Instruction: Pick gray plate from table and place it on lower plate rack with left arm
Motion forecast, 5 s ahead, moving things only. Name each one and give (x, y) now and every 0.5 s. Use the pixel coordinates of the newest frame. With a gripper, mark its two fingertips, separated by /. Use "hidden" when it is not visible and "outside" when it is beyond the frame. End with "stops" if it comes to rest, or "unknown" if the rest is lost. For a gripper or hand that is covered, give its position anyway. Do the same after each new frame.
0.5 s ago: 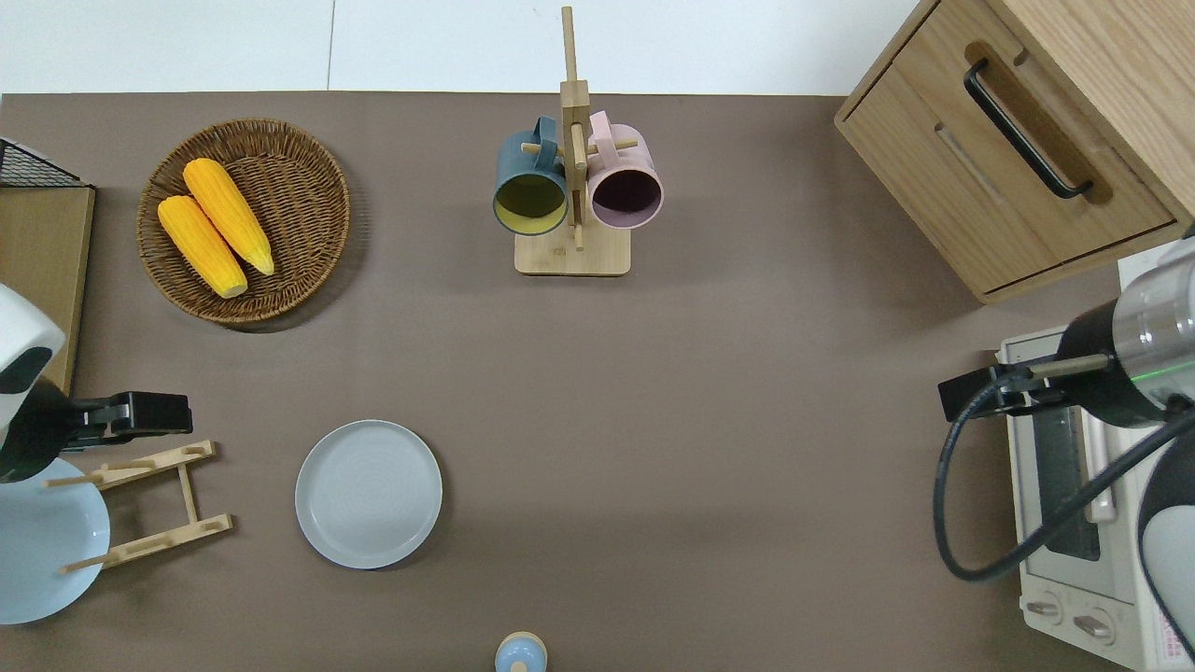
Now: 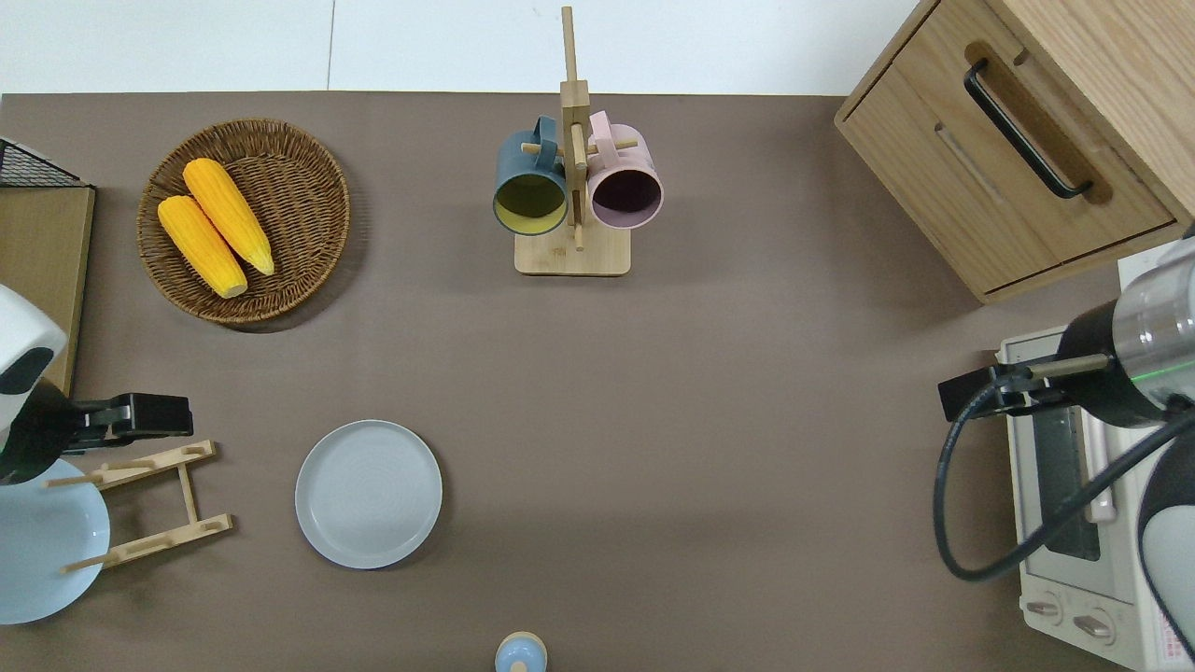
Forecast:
gray plate: (370, 493) (370, 493) (370, 493) (370, 493) (370, 493) (370, 493) (369, 489) (340, 464) (253, 461) (168, 488) (115, 514)
robot's left gripper: (187, 428)/(85, 447) (190, 430)/(89, 450) (246, 436)/(156, 452) (298, 458)/(223, 472) (322, 480)/(253, 492) (323, 491)/(274, 502) (306, 497)/(300, 498) (277, 471)/(275, 472) (178, 477)/(175, 477) (30, 519)/(26, 520) (8, 535)/(4, 536)

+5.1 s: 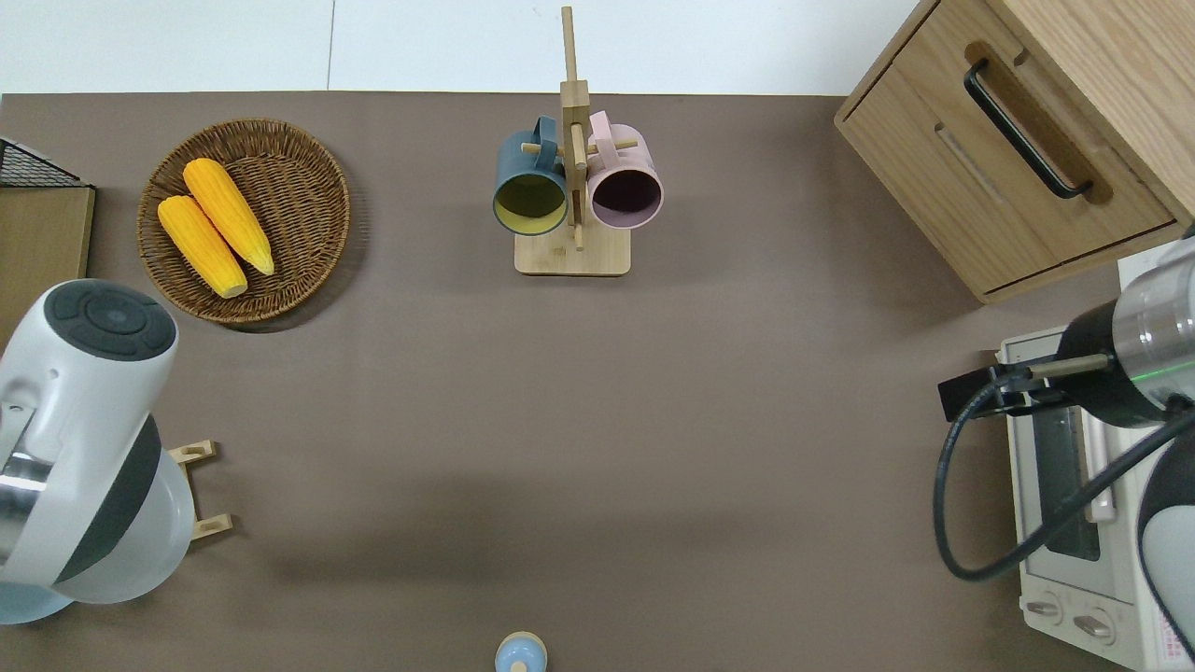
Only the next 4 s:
gray plate: (108, 517) (116, 511) (123, 508) (127, 508) stops
robot's left gripper: (12, 534)/(9, 535) (48, 525)/(45, 526) (50, 524)/(47, 524) (62, 525)/(57, 526) (121, 512)/(53, 528) (253, 461)/(162, 497) (248, 399)/(145, 445) (181, 409)/(62, 440) (163, 422)/(46, 434)

